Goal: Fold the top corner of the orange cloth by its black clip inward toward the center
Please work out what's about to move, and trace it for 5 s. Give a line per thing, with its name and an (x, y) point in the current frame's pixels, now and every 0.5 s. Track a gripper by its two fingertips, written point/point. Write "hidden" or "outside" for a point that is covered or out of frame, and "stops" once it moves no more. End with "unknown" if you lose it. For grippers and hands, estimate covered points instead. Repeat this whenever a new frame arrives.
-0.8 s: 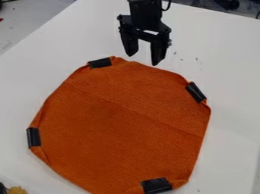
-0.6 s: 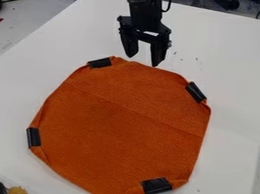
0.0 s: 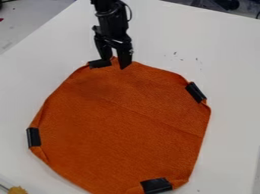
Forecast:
orange cloth with black clips: (120, 126) (120, 126) (120, 126) (120, 126) (120, 124) (119, 117) (120, 116) (122, 124) (122, 127) stops
black robot gripper: (106, 60)/(122, 68) (95, 55)/(109, 64) (93, 62)/(106, 68) (97, 64)/(103, 68) (98, 62)/(103, 65) (105, 49)/(109, 51) (118, 48)/(122, 51) (126, 72)/(131, 75) (126, 88)/(131, 91) (125, 91)/(144, 102) (123, 88)/(149, 106)

